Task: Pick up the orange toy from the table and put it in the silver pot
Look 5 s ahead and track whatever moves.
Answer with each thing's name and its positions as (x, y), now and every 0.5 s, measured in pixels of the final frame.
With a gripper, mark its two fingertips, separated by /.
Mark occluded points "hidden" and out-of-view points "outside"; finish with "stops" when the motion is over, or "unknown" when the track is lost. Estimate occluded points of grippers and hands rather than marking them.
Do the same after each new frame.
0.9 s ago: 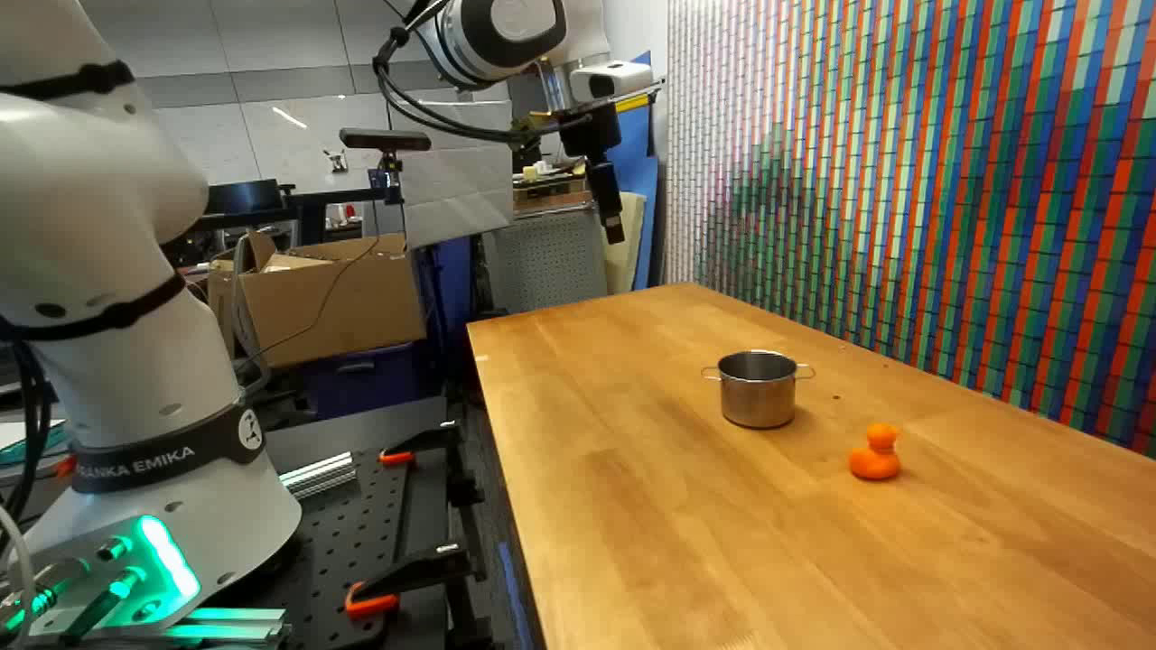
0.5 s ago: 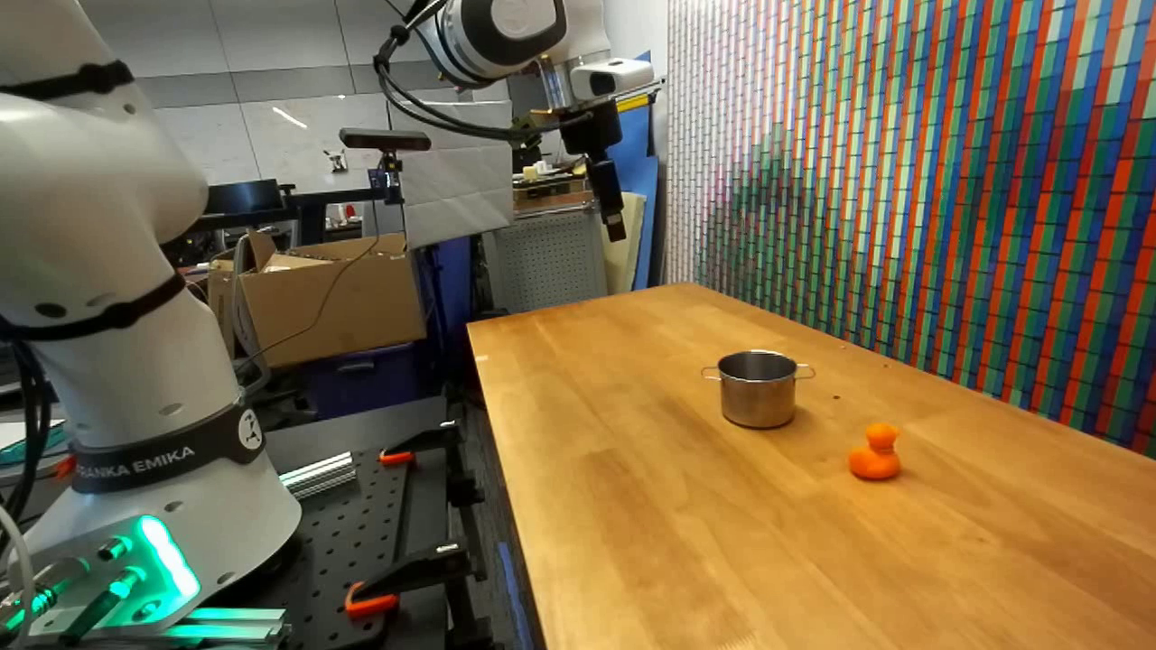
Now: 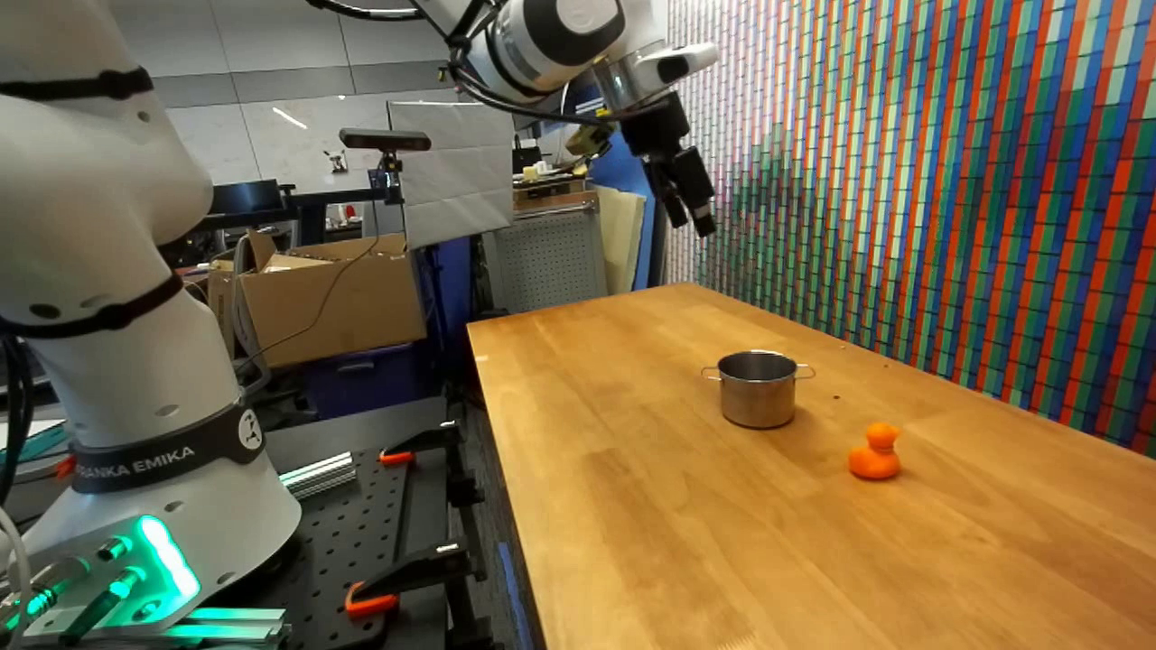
orange rubber duck toy: (874, 455) (874, 455) (874, 455) (874, 455) (874, 455) (876, 455) (876, 448) (862, 397) (829, 322) (780, 323) hidden
gripper: (709, 233)/(683, 226) (841, 292)/(800, 282) (922, 346)/(871, 333) (913, 396)/(865, 379) (893, 425)/(850, 403) (881, 466)/(853, 441) (875, 476)/(858, 459) (863, 418)/(847, 404) (827, 327)/(813, 316) (766, 333)/(756, 322) (778, 355)/(761, 336)

